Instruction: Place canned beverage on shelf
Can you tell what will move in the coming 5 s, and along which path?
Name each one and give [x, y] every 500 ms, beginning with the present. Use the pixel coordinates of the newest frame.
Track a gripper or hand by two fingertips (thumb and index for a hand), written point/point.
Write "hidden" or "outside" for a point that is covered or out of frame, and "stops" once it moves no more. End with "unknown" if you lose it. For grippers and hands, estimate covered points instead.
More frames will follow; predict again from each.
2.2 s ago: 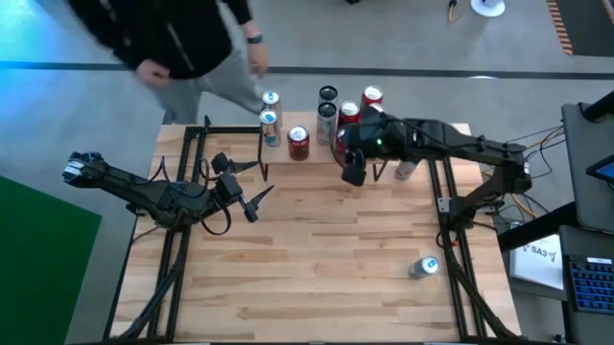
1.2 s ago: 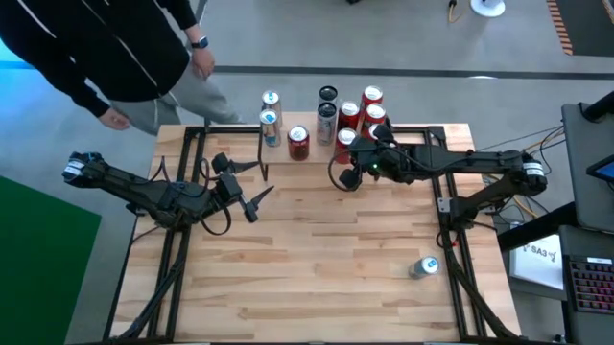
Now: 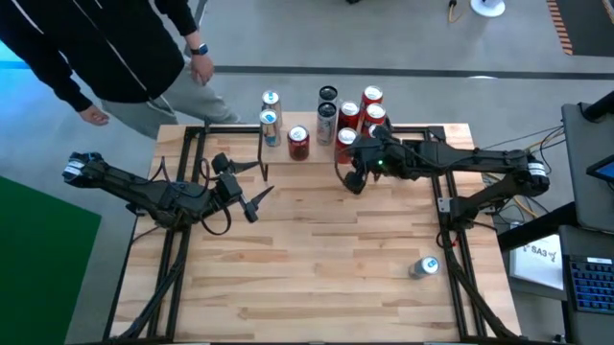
hand on the left: [107, 117]/[105, 124] [109, 117]/[106, 124] [111, 118]/[107, 125] [113, 118]/[109, 125] [114, 118]/[109, 126] [111, 120]/[106, 129] [103, 106]/[101, 115] [88, 95]/[87, 105] [80, 129]/[77, 138] [45, 196]/[41, 206] [35, 259]/[25, 271]
hand on the right: [194, 79]/[201, 84] [194, 78]/[202, 84] [194, 77]/[202, 84] [195, 76]/[203, 83] [193, 73]/[200, 80] [186, 67]/[193, 73] [168, 46]/[177, 51] [147, 37]/[155, 41] [139, 54]/[147, 59] [116, 118]/[125, 123] outside
robot's left gripper: [261, 162]/[274, 185] [261, 162]/[274, 185] [261, 162]/[274, 185] [261, 162]/[274, 185] [264, 164]/[275, 187] [279, 172]/[289, 195] [292, 159]/[305, 177] [294, 157]/[305, 172] [291, 155]/[302, 172] [271, 154]/[282, 172] [267, 152]/[277, 171]
robot's right gripper: [345, 155]/[345, 155] [339, 153]/[339, 153] [347, 146]/[347, 145] [349, 142]/[349, 142] [348, 151]/[348, 151] [354, 164]/[354, 164] [360, 164]/[360, 164] [358, 165]/[358, 165] [368, 162]/[368, 162] [371, 192]/[371, 192] [412, 233]/[412, 233]

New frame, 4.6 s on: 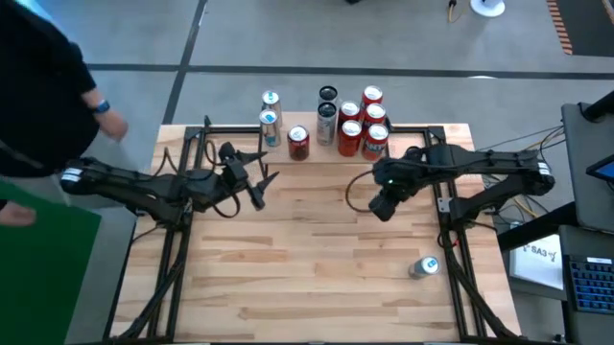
silver can with blue tab: [424, 267] [424, 267] hidden hidden [424, 267] [411, 262] [390, 252] [368, 243] hidden hidden hidden
hand on the left: [35, 212]/[31, 222] [35, 271]/[24, 283] outside outside outside outside outside outside outside outside outside
hand on the right: [108, 136]/[119, 141] outside [71, 275]/[81, 271] [39, 311]/[48, 307] outside outside outside outside outside outside outside
robot's left gripper: [268, 153]/[279, 171] [268, 153]/[278, 171] [268, 154]/[279, 172] [268, 154]/[279, 172] [268, 154]/[279, 172] [268, 154]/[279, 172] [270, 156]/[280, 174] [272, 159]/[281, 178] [275, 163]/[283, 182] [294, 200]/[294, 220] [305, 203]/[308, 222]
robot's right gripper: [379, 201]/[379, 201] [418, 238]/[418, 238] [438, 262]/[439, 262] [426, 274]/[441, 263] [420, 272]/[439, 257] [417, 275]/[432, 264] [420, 273]/[431, 266] [378, 247]/[387, 238] [357, 220]/[361, 207] [334, 216]/[335, 202] [322, 215]/[323, 201]

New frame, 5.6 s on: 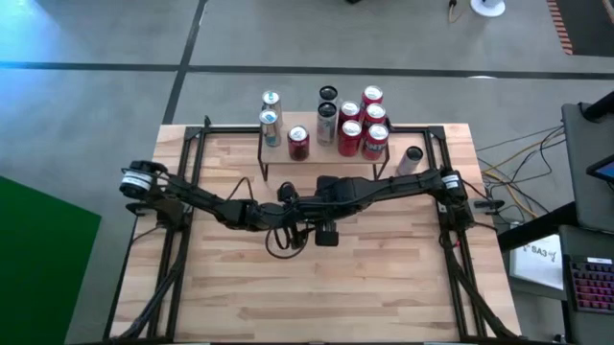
silver can with blue tab: hidden hidden hidden hidden hidden [290, 217] [293, 218] [297, 217] [303, 213] stops
robot's left gripper: [315, 203]/[320, 225] [316, 209]/[318, 222] [312, 211]/[314, 224] [305, 210]/[307, 223] [295, 213]/[295, 229] [299, 211]/[301, 226] [304, 212]/[305, 228] [303, 208]/[305, 231] [301, 206]/[303, 230] [297, 201]/[299, 226] [299, 200]/[302, 224]
robot's right gripper: [320, 219]/[320, 205] [318, 221]/[318, 204] [319, 222]/[320, 200] [324, 206]/[326, 181] [319, 219]/[320, 193] [304, 229]/[304, 203] [291, 228]/[292, 203] [293, 225]/[293, 209] [302, 217]/[303, 201] [307, 217]/[308, 201] [306, 218]/[308, 203]

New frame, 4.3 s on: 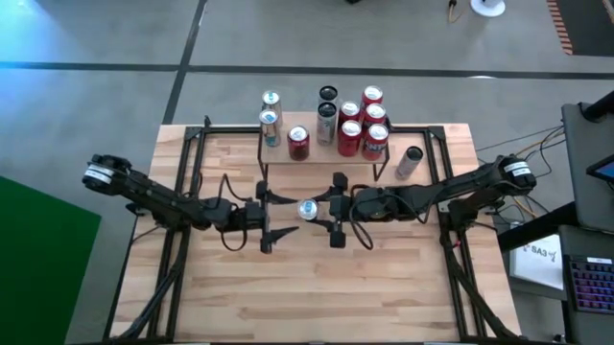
silver can with blue tab: [308, 210] [308, 211] [307, 212] [307, 213] [308, 212] [291, 194] [273, 169] [267, 151] [270, 148] stops
robot's left gripper: [297, 203]/[299, 227] [297, 200]/[300, 225] [305, 199]/[309, 223] [311, 199]/[315, 221] [312, 202]/[315, 219] [303, 192]/[308, 208] [268, 153]/[278, 165] [265, 136]/[276, 146] [266, 131]/[277, 142] [266, 128]/[278, 138] [267, 127]/[279, 136]
robot's right gripper: [307, 216]/[308, 200] [307, 218]/[308, 202] [306, 219]/[307, 203] [307, 221]/[308, 205] [306, 223]/[308, 202] [313, 216]/[317, 190] [319, 212]/[323, 186] stops

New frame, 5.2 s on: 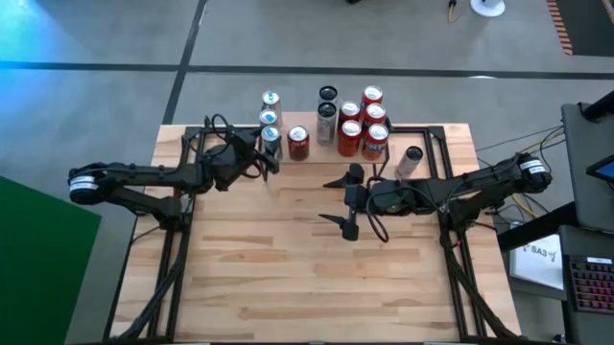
robot's left gripper: [267, 126]/[280, 136] [265, 125]/[279, 135] [259, 122]/[274, 132] [246, 116]/[260, 128] [249, 115]/[252, 118] [248, 116]/[248, 116] [249, 111]/[249, 111] [253, 111]/[253, 111] [267, 109]/[267, 110] [292, 106]/[292, 106] [311, 102]/[311, 102]
robot's right gripper: [319, 213]/[323, 187] [319, 213]/[323, 187] [319, 213]/[323, 187] [321, 190]/[327, 165] [329, 137]/[334, 128] [338, 113]/[338, 113] [330, 107]/[330, 107] [320, 103]/[320, 103] [327, 108]/[327, 108] [341, 116]/[341, 116] [350, 124]/[350, 124]

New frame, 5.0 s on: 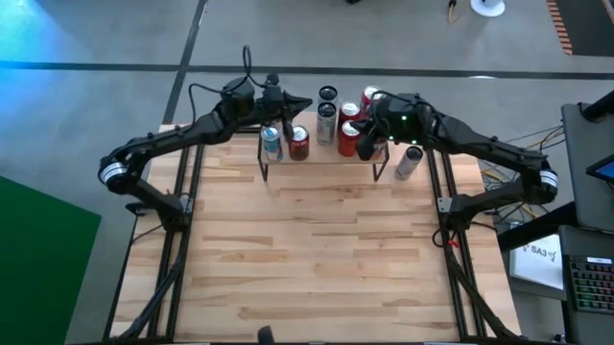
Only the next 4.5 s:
robot's left gripper: [311, 102]/[311, 102] [320, 103]/[320, 103] [321, 104]/[321, 104] [320, 105]/[320, 105] [320, 107]/[320, 107] [322, 110]/[322, 110] [321, 109]/[321, 109] stops
robot's right gripper: [350, 124]/[350, 124] [339, 119]/[339, 119] [333, 119]/[333, 119] [332, 119]/[332, 119] [334, 116]/[334, 116] [334, 114]/[334, 114] [334, 113]/[334, 113] [332, 123]/[332, 123] stops

